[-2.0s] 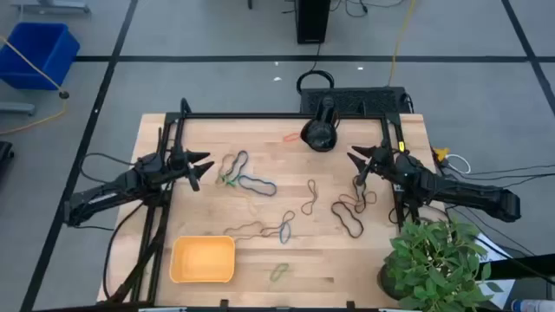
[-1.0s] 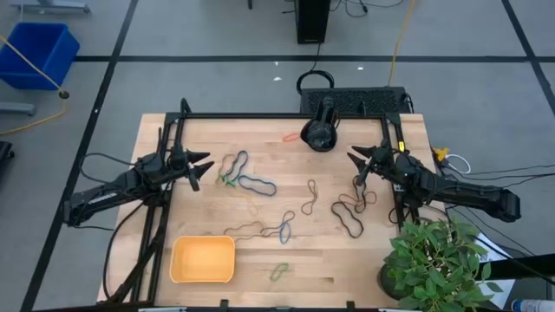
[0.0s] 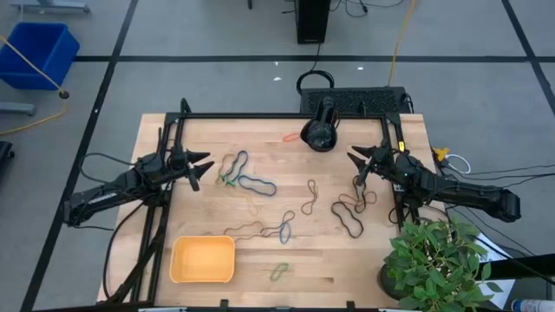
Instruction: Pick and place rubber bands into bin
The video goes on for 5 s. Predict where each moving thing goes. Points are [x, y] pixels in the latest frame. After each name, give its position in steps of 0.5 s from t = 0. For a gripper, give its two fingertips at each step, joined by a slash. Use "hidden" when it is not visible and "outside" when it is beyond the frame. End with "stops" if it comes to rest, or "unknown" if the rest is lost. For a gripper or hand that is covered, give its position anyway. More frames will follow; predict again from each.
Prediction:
tan rubber band: [225, 169] [225, 169] [225, 169] [225, 169] [225, 169] [225, 169] [225, 169] [226, 169] [229, 170] [229, 176] [223, 203]
robot's left gripper: [211, 155]/[215, 163] [211, 155]/[215, 163] [211, 155]/[215, 163] [211, 153]/[216, 161] [212, 148]/[220, 154] [217, 152]/[226, 156] [217, 162]/[226, 165] [220, 164]/[223, 165] [222, 165]/[222, 165] [225, 149]/[226, 149] [222, 161]/[222, 162]

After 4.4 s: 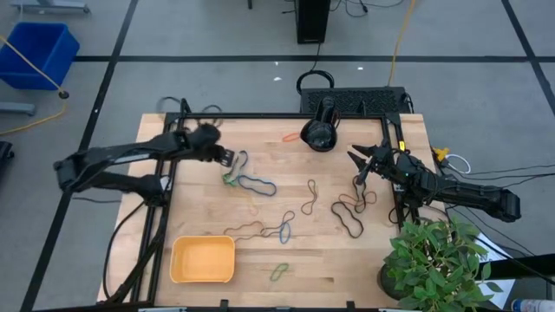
tan rubber band: [231, 171] [224, 198] [217, 225] [211, 252] [205, 253] stops
robot's left gripper: [226, 152]/[226, 152] [223, 154]/[223, 155] [219, 203]/[219, 204] [215, 244]/[215, 245] [202, 256]/[202, 256] [203, 255]/[204, 256] [202, 254]/[203, 255] [203, 254]/[207, 260] [238, 230]/[239, 237] [242, 213]/[243, 222] [243, 217]/[244, 226]

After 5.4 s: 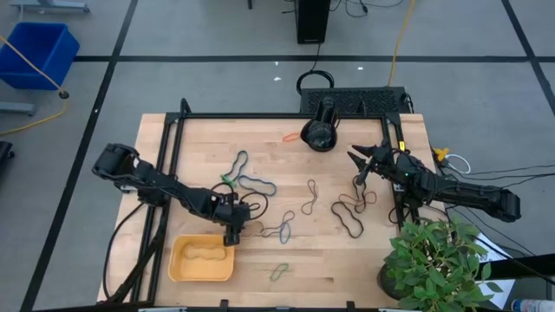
thin brown rubber band: [245, 231] [244, 230] [243, 229] [243, 229] hidden hidden hidden hidden hidden hidden [203, 252]
robot's left gripper: [244, 221]/[244, 229] [245, 226]/[245, 227] [248, 227]/[248, 227] [247, 209]/[247, 209] [230, 199]/[230, 199] [208, 225]/[208, 226] [205, 242]/[205, 243] [206, 250]/[206, 250] [205, 247]/[206, 249] [205, 246]/[206, 248] [198, 251]/[200, 259]

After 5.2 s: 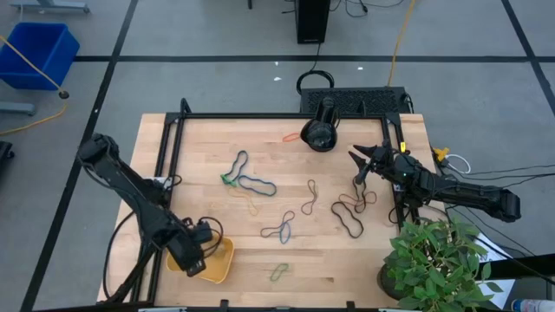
robot's left gripper: [202, 249]/[204, 258] [222, 230]/[224, 238] [232, 225]/[231, 234] [236, 184]/[238, 193] [233, 168]/[233, 178] [237, 175]/[235, 184] [237, 185]/[235, 193] [238, 190]/[236, 198] [237, 194]/[236, 200] [236, 197]/[236, 198] [240, 196]/[240, 196]

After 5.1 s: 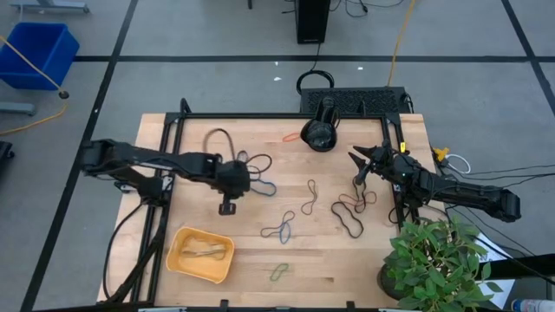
yellow rubber band: [245, 197] [253, 194] [225, 223] [213, 242] [210, 248] hidden hidden hidden hidden [210, 250] [210, 250]
robot's left gripper: [242, 195]/[242, 195] [245, 188]/[245, 188] [224, 222]/[224, 222] [206, 246]/[206, 246] [197, 252]/[197, 253] [202, 247]/[202, 248] [201, 245]/[204, 249] [196, 247]/[201, 258] [199, 245]/[204, 255] [223, 195]/[228, 204] [231, 172]/[231, 184]

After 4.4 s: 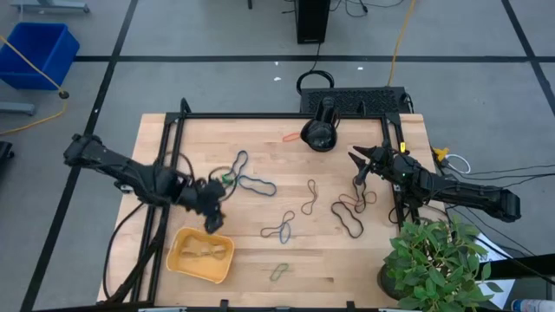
small green rubber band: [228, 180] hidden hidden hidden hidden hidden hidden hidden [225, 213] hidden hidden
robot's left gripper: [222, 205]/[226, 215] [228, 172]/[229, 184] [237, 175]/[235, 186] [235, 179]/[232, 189] [236, 182]/[233, 191] [235, 184]/[232, 192] [232, 188]/[232, 189] [221, 205]/[221, 205] [228, 217]/[228, 218] [241, 215]/[241, 215] [220, 232]/[220, 233]

